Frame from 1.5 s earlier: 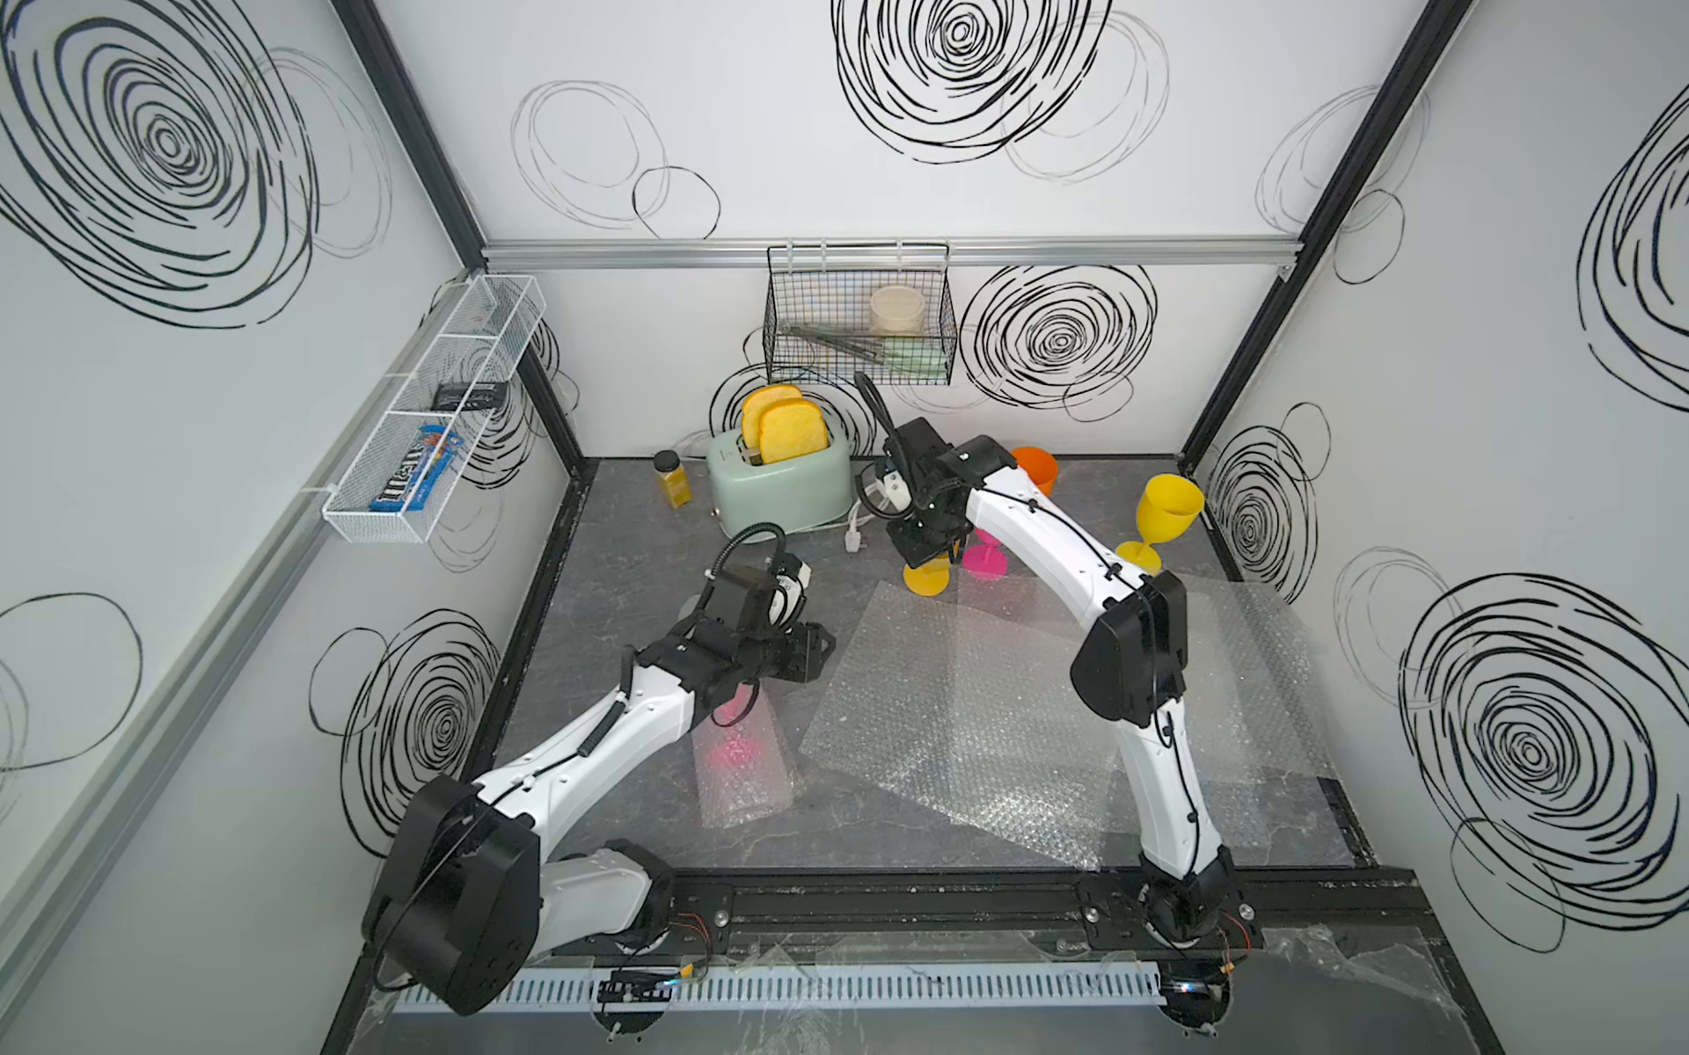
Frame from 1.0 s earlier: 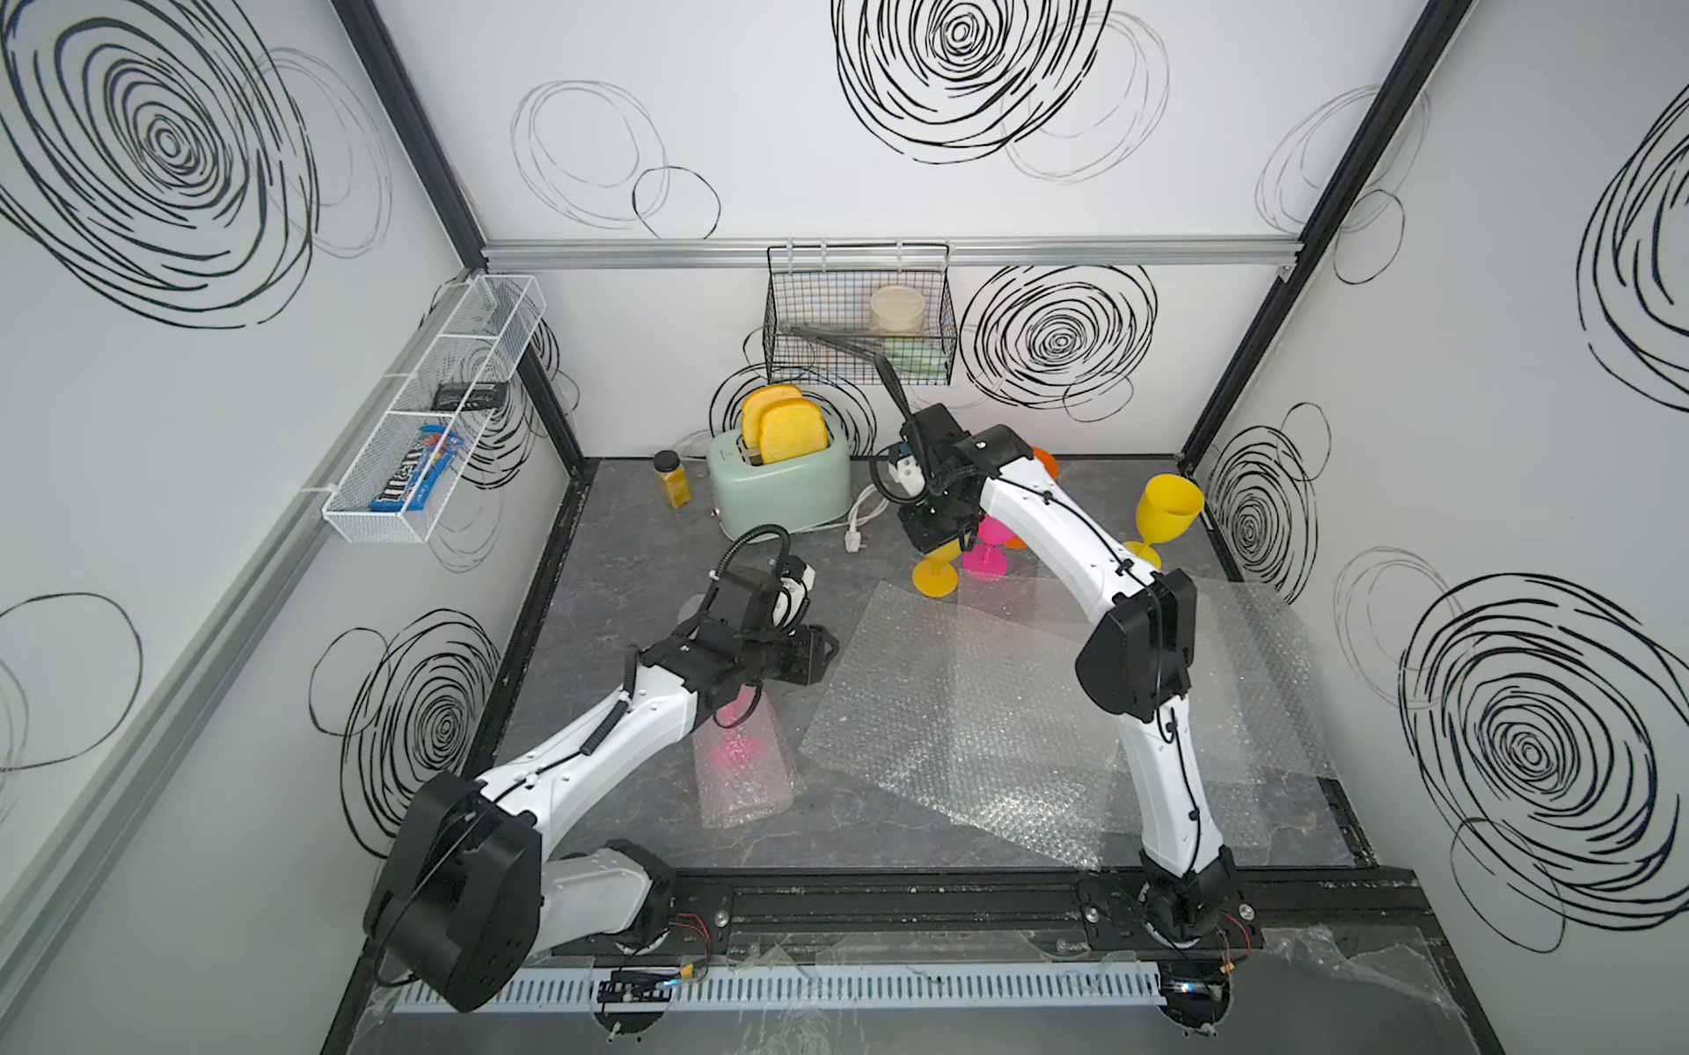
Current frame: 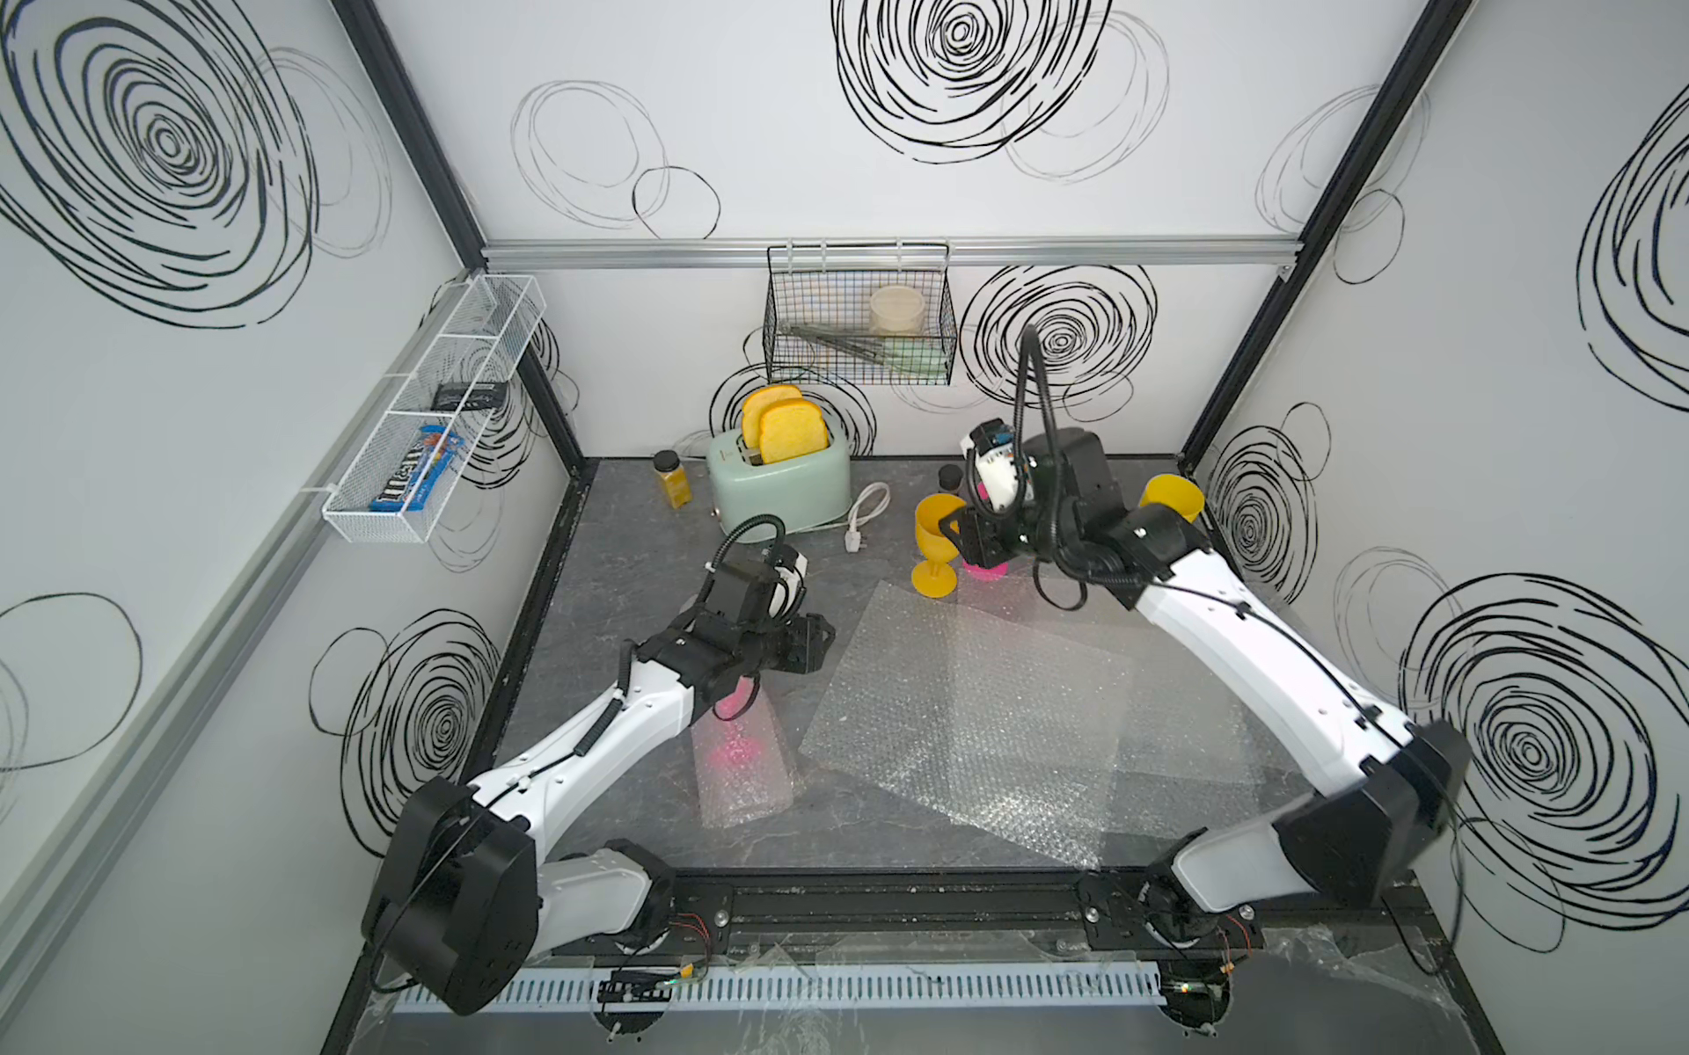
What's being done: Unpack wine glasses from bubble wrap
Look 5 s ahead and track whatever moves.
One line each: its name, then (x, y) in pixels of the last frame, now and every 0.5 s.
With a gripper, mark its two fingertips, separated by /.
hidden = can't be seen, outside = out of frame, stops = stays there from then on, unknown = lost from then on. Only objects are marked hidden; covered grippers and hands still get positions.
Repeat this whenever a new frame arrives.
pink wine glass: (736, 707) (731, 706) (726, 705) (731, 698) (752, 683) (862, 677) (894, 694) (890, 697) (903, 703) stops
clear bubble wrap sheet: (739, 731) (736, 729) (733, 727) (739, 719) (757, 702) (856, 699) (889, 718) (890, 720) stops
left gripper: (823, 654)/(834, 628) (796, 644)/(808, 620) (769, 634)/(781, 611) (755, 636)/(765, 613) (763, 657)/(765, 628) (853, 668)/(856, 637) (884, 687)/(892, 663) (888, 709)/(896, 683) (900, 742)/(910, 716) stops
right gripper: (945, 530)/(963, 557) (932, 565)/(956, 596) (918, 599)/(949, 636) (909, 621)/(945, 660) (905, 622)/(945, 662) (907, 631)/(947, 669) (908, 686)/(937, 714) (914, 723)/(932, 742) (926, 732)/(943, 750) (930, 739)/(946, 754) (935, 752)/(951, 764)

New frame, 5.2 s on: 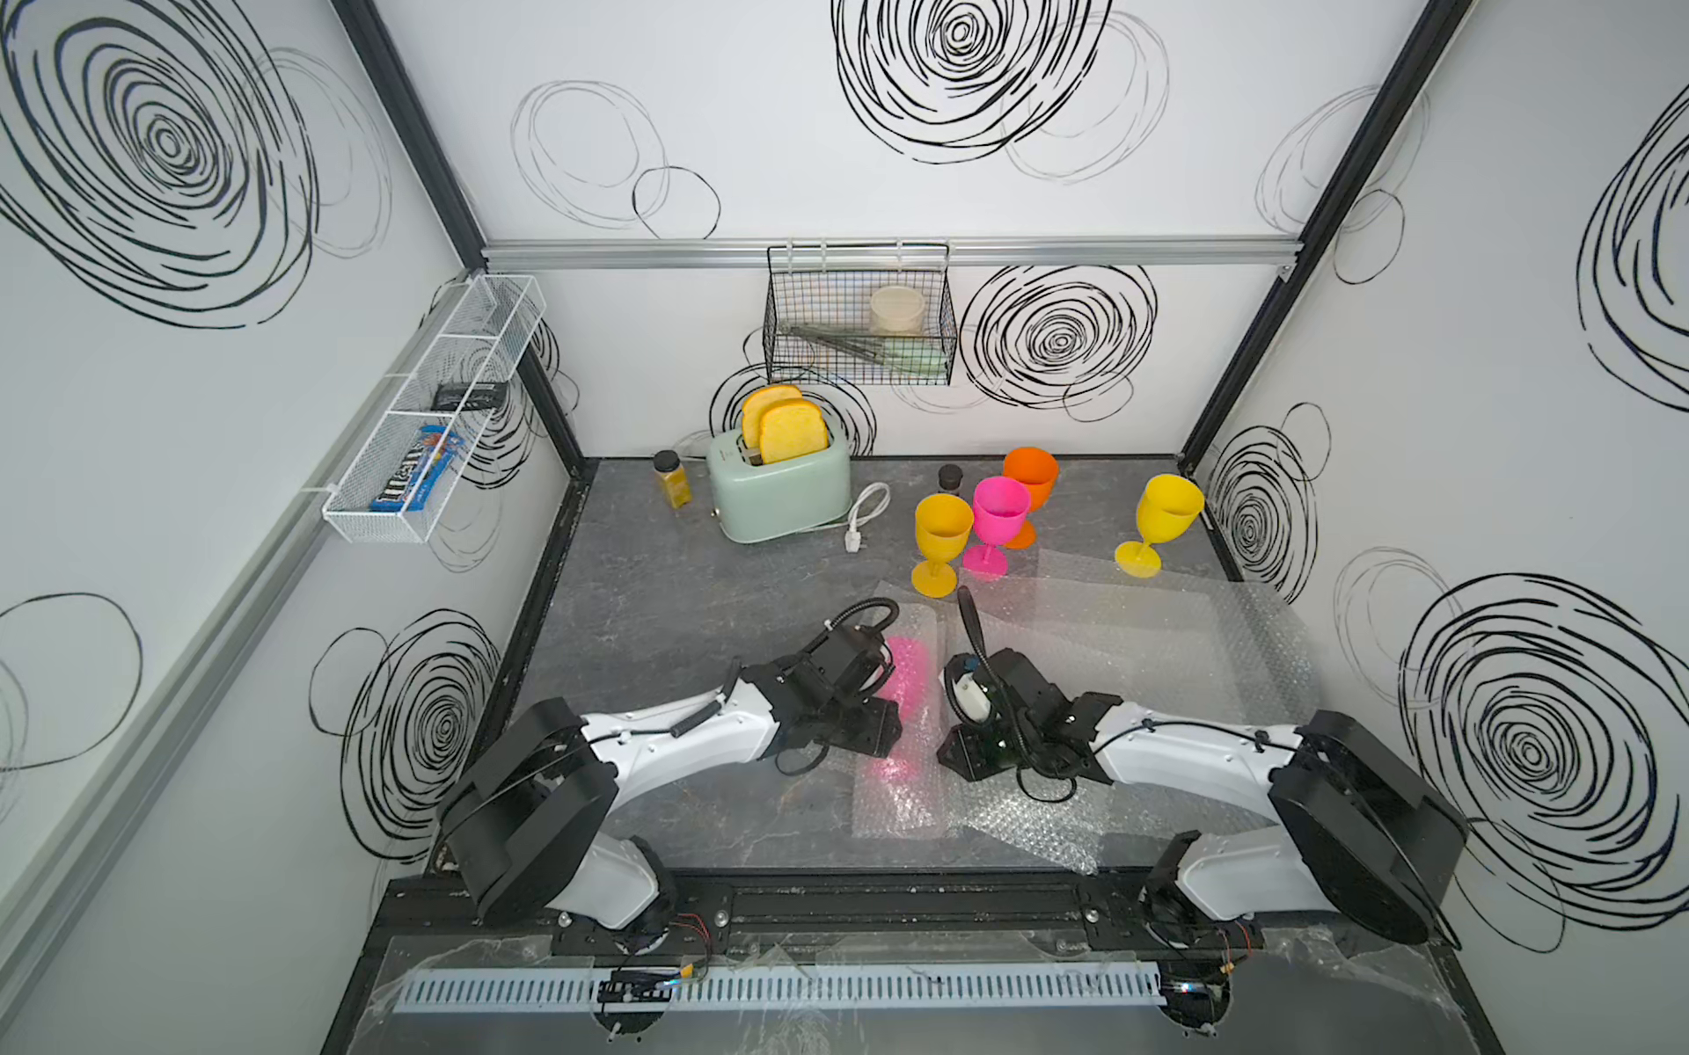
left gripper: (892, 744)/(903, 717) (887, 736)/(898, 709) (883, 720)/(893, 694) (883, 723)/(893, 697) (882, 737)/(893, 710) (879, 738)/(889, 712) (879, 738)/(887, 712) (879, 738)/(887, 712) (879, 738)/(887, 712) (878, 738)/(886, 712) (860, 732)/(867, 703)
right gripper: (937, 757)/(953, 768) (924, 737)/(940, 751) (916, 720)/(932, 737) (913, 718)/(930, 735) (916, 716)/(932, 731) (921, 711)/(932, 724) (900, 713)/(913, 730) (903, 706)/(915, 724) (917, 704)/(927, 720) (929, 701)/(940, 720) (934, 697)/(948, 720)

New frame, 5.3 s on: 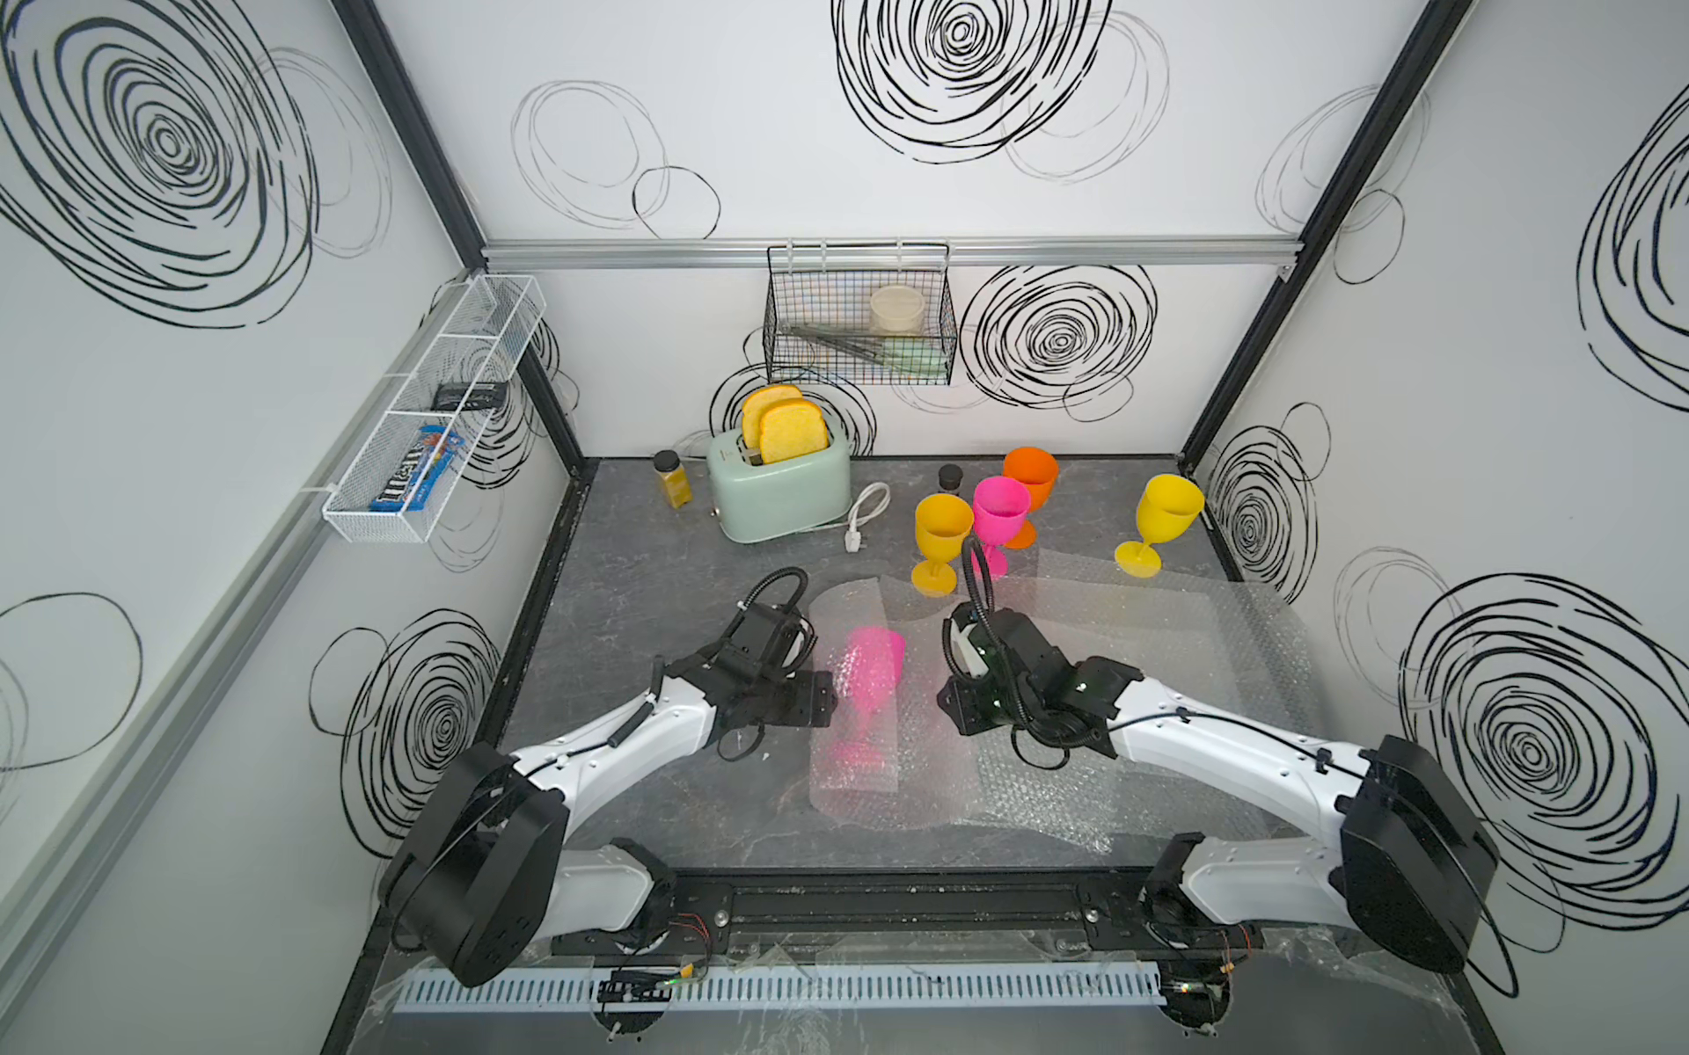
pink wine glass: (868, 691) (866, 688) (866, 688) (866, 688) (866, 688) (862, 703) (858, 717) (855, 728) (850, 699) (852, 617) (842, 552)
clear bubble wrap sheet: (884, 707) (874, 720) (854, 722) (842, 723) (842, 723) (836, 739) (831, 755) (826, 768) (821, 752) (837, 717) (839, 712)
left gripper: (829, 717)/(837, 688) (805, 680)/(810, 651) (836, 702)/(847, 673) (855, 729)/(868, 700) (855, 765)/(866, 736) (848, 756)/(859, 728) (842, 748)/(852, 721) (834, 738)/(845, 711) (815, 709)/(826, 680) (797, 696)/(807, 669) (796, 697)/(805, 671)
right gripper: (937, 699)/(953, 723) (955, 683)/(976, 712) (932, 655)/(962, 689) (900, 631)/(933, 663) (855, 615)/(884, 633) (859, 636)/(882, 649) (863, 658)/(880, 665) (866, 675)/(879, 678) (863, 659)/(876, 665) (865, 592)/(878, 599) (842, 536)/(859, 553)

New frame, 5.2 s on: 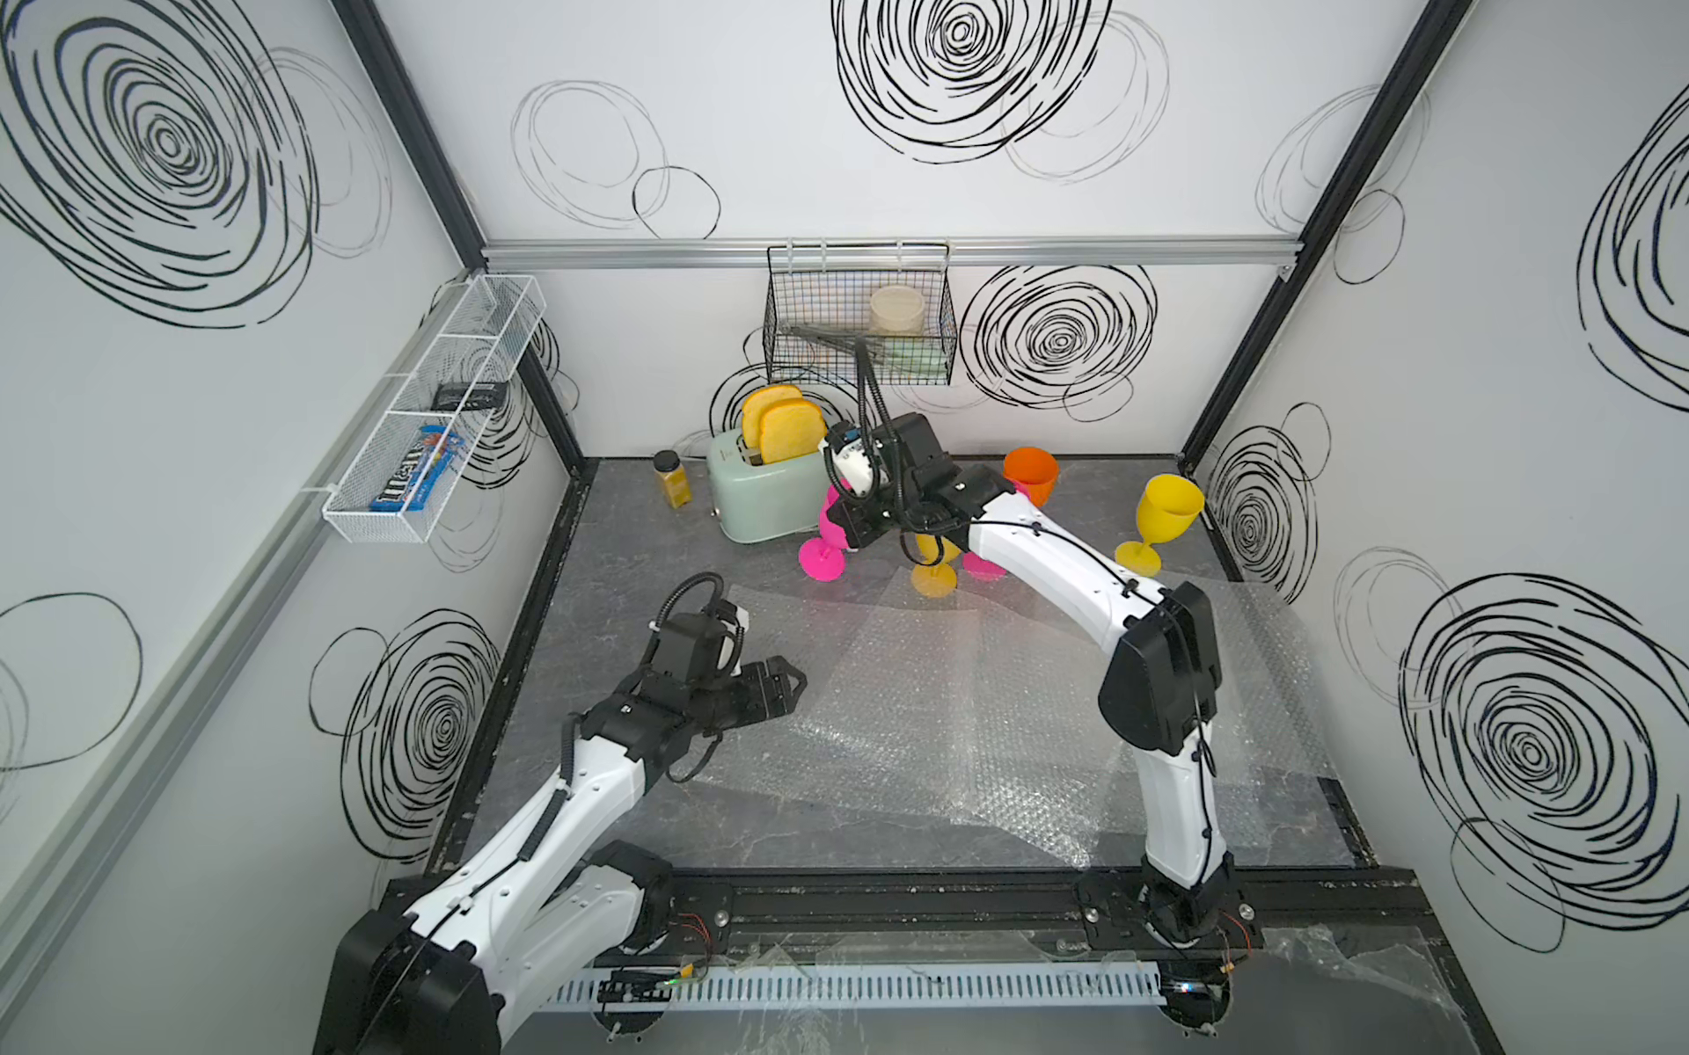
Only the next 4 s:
left gripper: (797, 699)/(805, 673) (800, 699)/(808, 673) (800, 699)/(808, 673) (799, 695)/(806, 668) (788, 667)/(794, 634) (756, 620)/(753, 582) (732, 652)/(725, 609) (733, 653)/(719, 605) (728, 646)/(713, 596)
right gripper: (831, 514)/(850, 535) (815, 541)/(831, 551) (815, 543)/(831, 553) (825, 529)/(842, 545) (900, 494)/(920, 525) (1063, 551)/(1062, 591) (1109, 599)/(1095, 639) (1098, 615)/(1084, 659) (1090, 593)/(1079, 638)

